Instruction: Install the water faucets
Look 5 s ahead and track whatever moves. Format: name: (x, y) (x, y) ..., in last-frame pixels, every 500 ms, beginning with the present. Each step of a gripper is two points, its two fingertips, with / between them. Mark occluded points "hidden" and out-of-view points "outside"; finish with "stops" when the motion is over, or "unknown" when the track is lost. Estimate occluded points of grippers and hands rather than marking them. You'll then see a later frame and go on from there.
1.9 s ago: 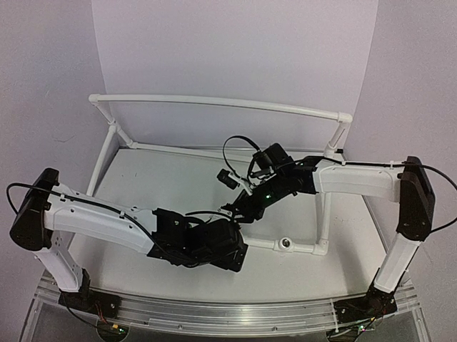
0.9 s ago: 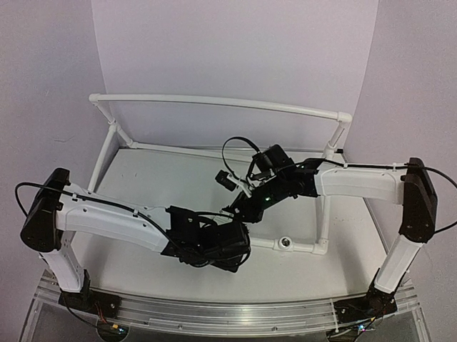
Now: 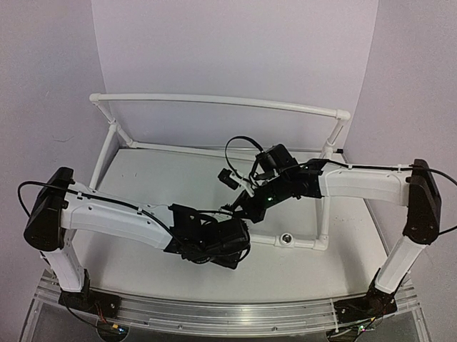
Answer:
yellow faucet: hidden (239, 231) (239, 230) hidden (239, 229) (238, 228) (237, 226) (237, 225) (237, 223) (239, 221) (243, 219)
left gripper: (236, 244)/(239, 245) (225, 232)/(228, 234) (225, 233)/(228, 235) (234, 244)/(236, 246) (234, 240)/(237, 242) (231, 232)/(234, 234) (228, 225)/(230, 227) (225, 220)/(228, 222) (224, 217)/(226, 219) (230, 214)/(231, 216) (240, 211)/(241, 214)
right gripper: (230, 214)/(232, 217) (232, 214)/(235, 217) (237, 208)/(239, 211) (241, 211)/(243, 214) (242, 214)/(245, 217) (245, 225)/(248, 228) (247, 226)/(250, 229) (246, 220)/(249, 223) (241, 220)/(244, 223) (243, 223)/(246, 225) (252, 221)/(255, 223)

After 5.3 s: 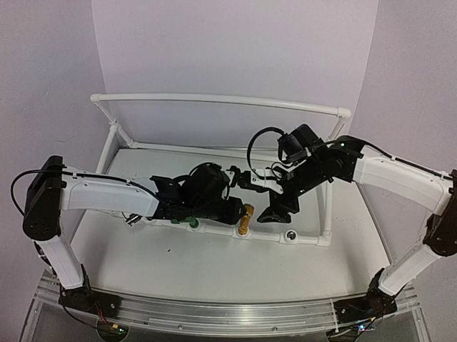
yellow faucet: (245, 219) (245, 219) (245, 219) (247, 221) (248, 226) (250, 232) (251, 238) (252, 240) (251, 244) (248, 247) (246, 249)
white pipe frame: (226, 166) (226, 166) (226, 166) (227, 167) (229, 169) (230, 171) (232, 174) (233, 175) (233, 177) stops
left gripper: (245, 209)/(246, 212) (229, 187)/(229, 189) (209, 183)/(209, 185) (209, 185)/(209, 187) (210, 186)/(210, 189) (210, 188)/(210, 190) (210, 188)/(210, 190) (210, 189)/(210, 191) (208, 197)/(208, 199) (208, 213)/(208, 216) (210, 226)/(211, 229)
right gripper: (256, 219)/(259, 222) (255, 222)/(257, 224) (252, 227)/(254, 229) (255, 228)/(257, 231) (258, 234)/(260, 236) (261, 239)/(263, 242) (265, 251)/(266, 254) (267, 255)/(270, 257) (270, 256)/(272, 258) (283, 252)/(285, 254) (298, 234)/(300, 237)

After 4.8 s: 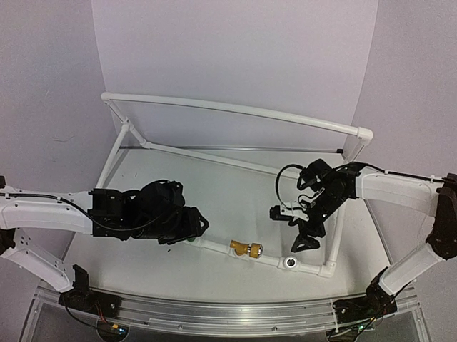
yellow faucet: (246, 249) (248, 249) (255, 246) (254, 243) (253, 242) (255, 235) (257, 227) stops
white pipe frame: (233, 180) (234, 180) (238, 178) (238, 177) (237, 176) (235, 172) (233, 167) stops
left gripper: (208, 223)/(208, 226) (210, 229)/(212, 234) (200, 233)/(203, 240) (200, 228)/(203, 234) (199, 227)/(202, 233) (211, 222)/(212, 228) (228, 216)/(229, 222) (223, 197)/(225, 203) (195, 181)/(199, 188) (179, 179)/(184, 186) (180, 181)/(184, 188)
right gripper: (291, 249)/(293, 252) (310, 217)/(313, 220) (336, 211)/(339, 214) (350, 221)/(352, 225) (341, 217)/(345, 222) (337, 200)/(340, 204) (333, 191)/(336, 194) (330, 184)/(331, 192) (298, 154)/(292, 177) (250, 221)/(247, 243) (241, 222)/(239, 237)

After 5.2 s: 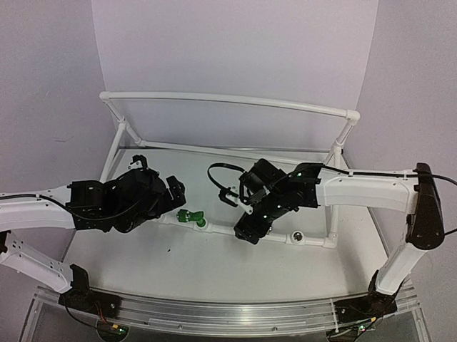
yellow faucet: (258, 227) (258, 227) (257, 229) (256, 230) (255, 230) (255, 230) (251, 233) (247, 237) stops
right gripper: (238, 222)/(236, 234) (241, 217)/(239, 227) (242, 221)/(242, 233) (237, 225)/(238, 240) (249, 225)/(249, 239) (273, 225)/(273, 235) (267, 230)/(265, 238) (265, 223)/(267, 242) (254, 213)/(274, 241) (229, 219)/(273, 241) (231, 232)/(276, 245)

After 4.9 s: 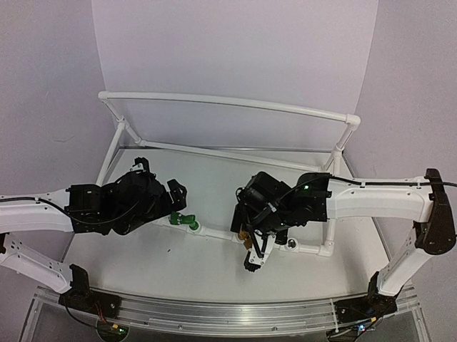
left gripper: (183, 186)/(187, 192) (183, 186)/(187, 192) (183, 186)/(187, 192) (183, 186)/(187, 192) (183, 186)/(187, 192) (186, 191)/(189, 197) (206, 218)/(207, 221) (237, 242)/(239, 245) (244, 252)/(247, 254) (238, 247)/(240, 249) (227, 241)/(229, 243)
right gripper: (231, 230)/(276, 244) (231, 239)/(275, 248) (233, 242)/(272, 251) (233, 241)/(266, 254) (228, 237)/(251, 257) (234, 247)/(243, 264) (240, 208)/(242, 212) (238, 196)/(241, 199) (234, 213)/(237, 216) (240, 223)/(243, 226) (245, 225)/(247, 229)

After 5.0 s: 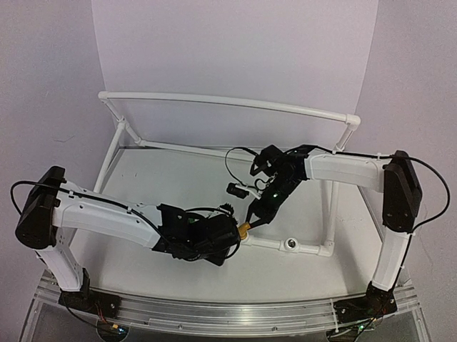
yellow faucet: (239, 233) (239, 233) (238, 232) (237, 230) (237, 227) (235, 226) (236, 226) (236, 226) (237, 225) stops
left gripper: (226, 241)/(228, 243) (229, 244)/(231, 246) (228, 238)/(230, 240) (224, 231)/(226, 233) (222, 223)/(224, 225) (221, 216)/(222, 219) (220, 215)/(221, 218) (223, 219)/(224, 221) (225, 218)/(225, 220) (229, 219)/(230, 222) (233, 224)/(233, 227)
right gripper: (245, 225)/(248, 229) (242, 219)/(245, 221) (245, 222)/(248, 225) (247, 228)/(250, 230) (245, 230)/(248, 233) (242, 234)/(245, 237) (248, 220)/(251, 223) (249, 227)/(252, 229) stops

